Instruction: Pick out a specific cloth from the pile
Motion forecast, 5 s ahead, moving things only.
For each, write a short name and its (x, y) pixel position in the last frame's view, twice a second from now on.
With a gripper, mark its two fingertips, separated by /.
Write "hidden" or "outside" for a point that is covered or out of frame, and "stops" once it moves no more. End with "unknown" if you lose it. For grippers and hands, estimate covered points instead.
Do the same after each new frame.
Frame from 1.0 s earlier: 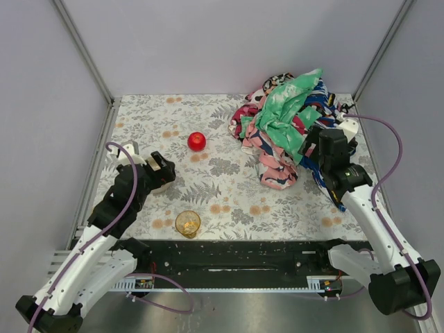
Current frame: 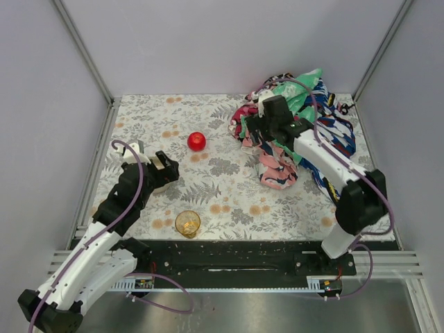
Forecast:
white cloth: hidden hidden hidden (273, 149) (273, 149) (273, 149) (271, 151) (258, 151) (228, 130) (232, 152) (238, 177)
pink patterned cloth: (272, 158) (272, 158) (270, 146) (292, 87) (310, 87) (310, 87) (310, 87) (310, 87) (309, 89) (305, 94) (306, 96)
green tie-dye cloth: (286, 112) (288, 109) (291, 108) (285, 119) (291, 117) (291, 117) (292, 117) (294, 120) (287, 130) stops
blue patterned cloth: (329, 139) (329, 139) (328, 138) (320, 153) (320, 154) (320, 154) (319, 154) (316, 155) stops
left gripper: (176, 176)/(160, 153) (178, 175)/(163, 152) (179, 174)/(164, 150) (189, 171)/(177, 147) (247, 158)/(243, 139) (280, 159)/(280, 138) (277, 151)/(277, 138) (251, 152)/(254, 140) (217, 142)/(224, 129) (220, 158)/(226, 148) (224, 172)/(222, 156)
right gripper: (255, 142)/(248, 120) (257, 154)/(250, 143) (267, 137)/(261, 129) (311, 86)/(312, 77) (333, 102)/(332, 96) (333, 105)/(332, 98) (331, 106)/(331, 100) (331, 107)/(330, 100) (329, 106)/(329, 99) (330, 102)/(327, 90) (332, 129)/(328, 114)

